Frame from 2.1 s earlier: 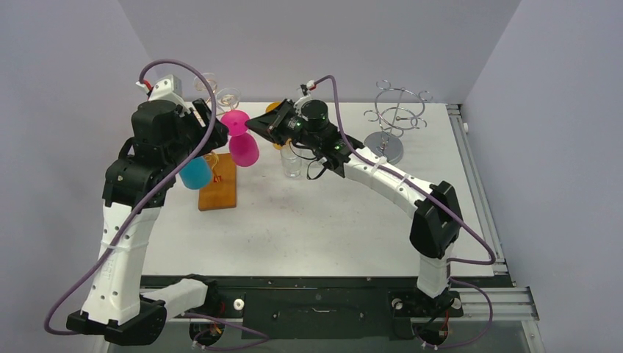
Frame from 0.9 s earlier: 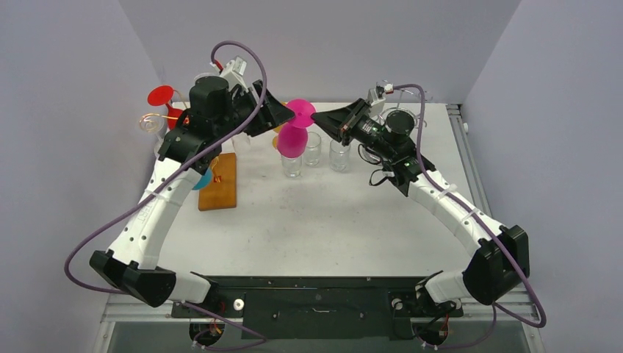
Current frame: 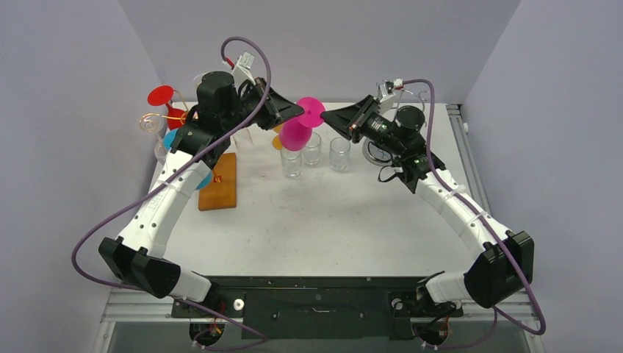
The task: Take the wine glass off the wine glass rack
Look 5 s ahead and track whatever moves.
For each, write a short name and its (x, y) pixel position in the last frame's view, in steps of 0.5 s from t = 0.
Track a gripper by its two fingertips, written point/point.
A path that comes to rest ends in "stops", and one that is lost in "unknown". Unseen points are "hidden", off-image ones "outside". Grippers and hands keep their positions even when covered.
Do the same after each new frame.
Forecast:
pink wine glass: (301, 125) (307, 112) (320, 87) (334, 82) (340, 80) (346, 83) (356, 92) (367, 129) (365, 168) (368, 174) (371, 172)
robot's left gripper: (302, 110)/(303, 109) (298, 92)/(299, 90) (300, 66)/(300, 65) (310, 61)/(309, 60) (311, 55)/(310, 54) (316, 72)/(307, 49) (296, 104)/(300, 79) (263, 120)/(286, 108) (251, 132)/(279, 125) (242, 131)/(272, 125) (243, 130)/(272, 123)
robot's right gripper: (322, 113)/(322, 115) (351, 104)/(353, 117) (352, 105)/(352, 114) (347, 100)/(343, 106) (352, 97)/(348, 98) (358, 93)/(357, 93) (364, 92)/(365, 92) (364, 131)/(367, 131) (355, 170)/(357, 169) (356, 173)/(359, 173) (360, 170)/(363, 170)

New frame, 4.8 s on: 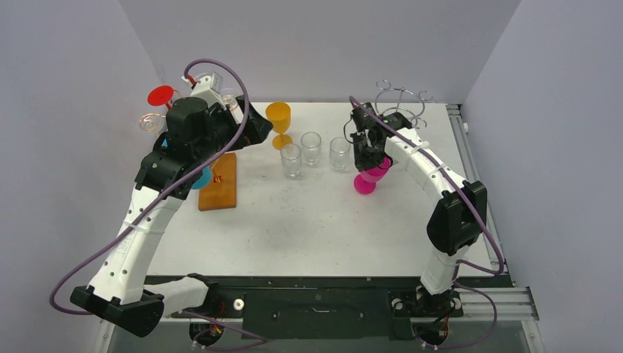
robot's left gripper: (242, 130)/(271, 124) (243, 130)/(272, 123) (242, 129)/(271, 123) (225, 133)/(256, 123) (175, 154)/(204, 135) (177, 169)/(192, 151) (193, 159)/(198, 146) (192, 150)/(193, 140) (188, 149)/(189, 140) stops
robot's right gripper: (360, 170)/(362, 170) (358, 171)/(364, 170) (355, 165)/(366, 165) (354, 153)/(376, 154) (347, 153)/(368, 155) stops

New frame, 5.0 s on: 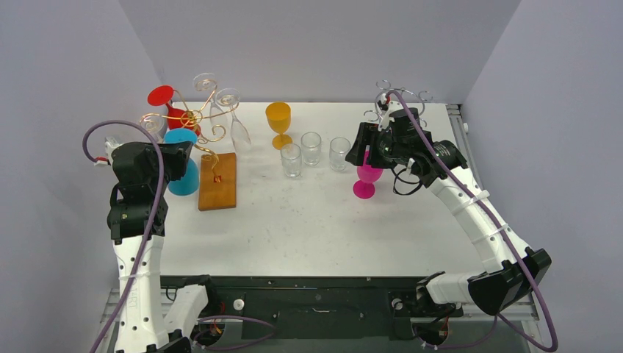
blue wine glass: (182, 164) (179, 159) (178, 155) (177, 152) (173, 152) (170, 151) (177, 146) (189, 143) (199, 149) (213, 163) (250, 166)
robot's left gripper: (189, 145)/(189, 142) (190, 142)/(190, 141) (188, 136)/(188, 135) (182, 136)/(182, 135) (178, 137)/(177, 136) (171, 134)/(171, 132) (177, 126)/(177, 125) (192, 125)/(191, 124) (201, 132)/(201, 130) (211, 153)/(211, 152) (263, 164)/(263, 163)
robot's right gripper: (347, 158)/(365, 159) (347, 158)/(366, 159) (347, 158)/(366, 159) (347, 159)/(366, 161) (348, 160)/(366, 161) (348, 160)/(366, 161) (348, 160)/(366, 161) (348, 160)/(366, 162) (348, 160)/(366, 161) (349, 164)/(369, 166) (352, 165)/(373, 171)

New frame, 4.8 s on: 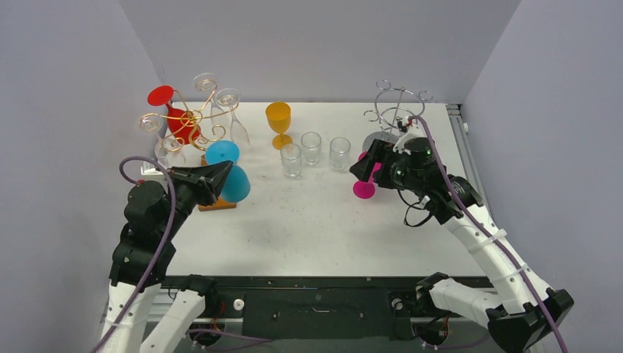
blue wine glass: (229, 174) (293, 150) (320, 125) (333, 116) (338, 119) (344, 126) (348, 138) (345, 164) (341, 167) (337, 170) (333, 173)
robot's left gripper: (232, 162)/(231, 161) (295, 140)/(295, 139) (316, 106)/(316, 105) (326, 103)/(325, 102) (320, 107)/(315, 101) (298, 132)/(291, 110) (246, 132)/(264, 119) (190, 132)/(221, 118) (174, 136)/(208, 120) stops
robot's right gripper: (351, 169)/(372, 173) (349, 160)/(365, 170) (350, 133)/(354, 142) (350, 128)/(348, 130) (355, 123)/(354, 123) (365, 110)/(366, 110) (347, 131)/(350, 132) (335, 156)/(337, 156) (331, 161)/(333, 161) (328, 163)/(330, 162) (325, 164)/(329, 163)

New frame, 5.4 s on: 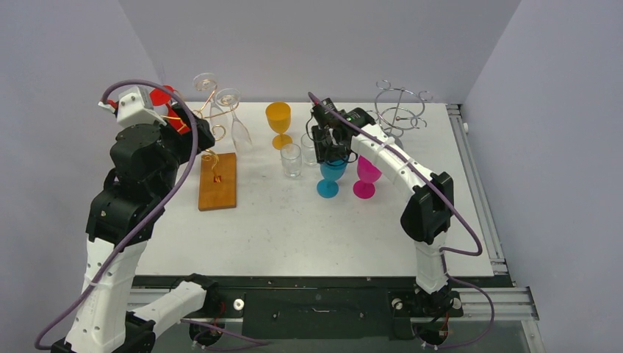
robot's left gripper: (169, 138)/(205, 121) (156, 134)/(191, 114) (122, 143)/(143, 116) (137, 142)/(141, 126) (141, 141)/(143, 127) (143, 135)/(144, 127) (144, 130)/(144, 126) (144, 128)/(144, 127) (145, 126)/(145, 125) (142, 125)/(141, 123) (136, 123)/(136, 121)
robot's right gripper: (320, 163)/(329, 161) (317, 156)/(333, 153) (318, 150)/(338, 149) (343, 137)/(364, 139) stops

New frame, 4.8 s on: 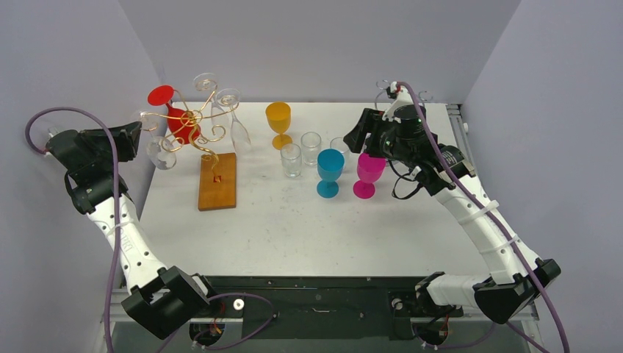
clear wine glass: (156, 142) (155, 140) (158, 137) (165, 134) (166, 137) (158, 150) (149, 162) (146, 113) (153, 55) (242, 50) (313, 69)
robot's left gripper: (138, 124)/(138, 122) (135, 122)/(135, 120) (141, 119)/(141, 117) (147, 116)/(147, 115) (150, 117)/(150, 115) (151, 129)/(151, 127) (137, 142)/(137, 141) (113, 100)/(113, 98) (146, 35)/(146, 33) (245, 29)/(245, 27) (302, 50)/(302, 49)
robot's right gripper: (346, 138)/(365, 140) (345, 139)/(364, 141) (345, 139)/(364, 141) (344, 139)/(363, 141) (344, 139)/(363, 141) (343, 141)/(362, 143) (340, 143)/(359, 145) (338, 145)/(357, 146) (338, 144)/(356, 146) (347, 130)/(364, 136) (348, 112)/(361, 119)

